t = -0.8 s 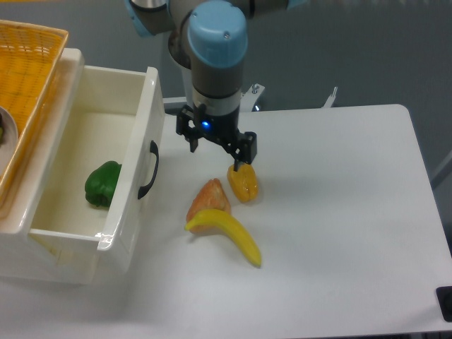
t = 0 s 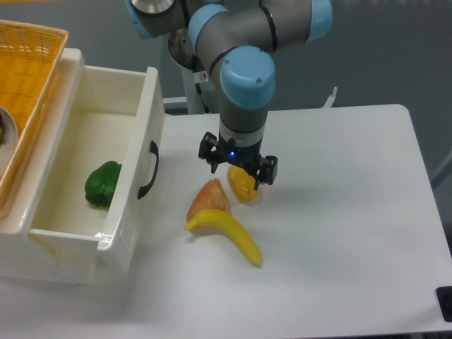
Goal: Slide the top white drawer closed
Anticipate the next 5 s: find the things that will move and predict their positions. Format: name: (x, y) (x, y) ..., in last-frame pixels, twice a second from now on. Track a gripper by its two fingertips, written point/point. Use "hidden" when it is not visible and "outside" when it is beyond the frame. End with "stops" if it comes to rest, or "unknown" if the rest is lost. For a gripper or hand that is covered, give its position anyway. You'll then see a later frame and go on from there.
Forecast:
white drawer with black handle: (97, 164) (97, 164) (97, 164) (97, 164) (97, 164) (97, 164) (94, 164) (87, 163) (78, 161) (67, 159) (57, 158)
green bell pepper: (105, 184) (105, 184) (105, 184) (105, 184) (105, 184) (105, 184) (102, 184) (95, 182) (84, 181) (72, 179) (63, 178)
gripper: (256, 186)/(216, 171) (253, 187)/(213, 175) (249, 192)/(208, 186) (235, 199)/(195, 193) (220, 198)/(182, 190) (216, 197)/(178, 189) (209, 197)/(171, 188) (201, 197)/(164, 187) (192, 197)/(154, 186) (179, 197)/(141, 184) (170, 196)/(133, 183)

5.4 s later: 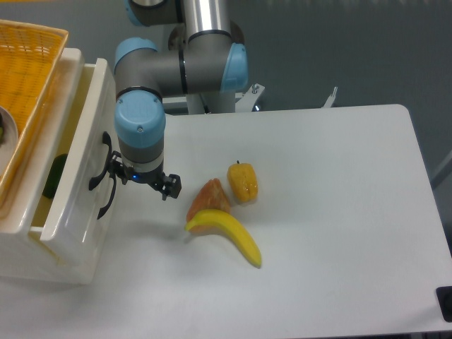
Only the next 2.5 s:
white drawer with black handle: (50, 157) (44, 156) (40, 155) stops
gripper: (164, 196)/(127, 181) (157, 195)/(121, 180) (155, 195)/(119, 179) (153, 195)/(117, 179) (153, 194)/(117, 179) (173, 198)/(136, 183)

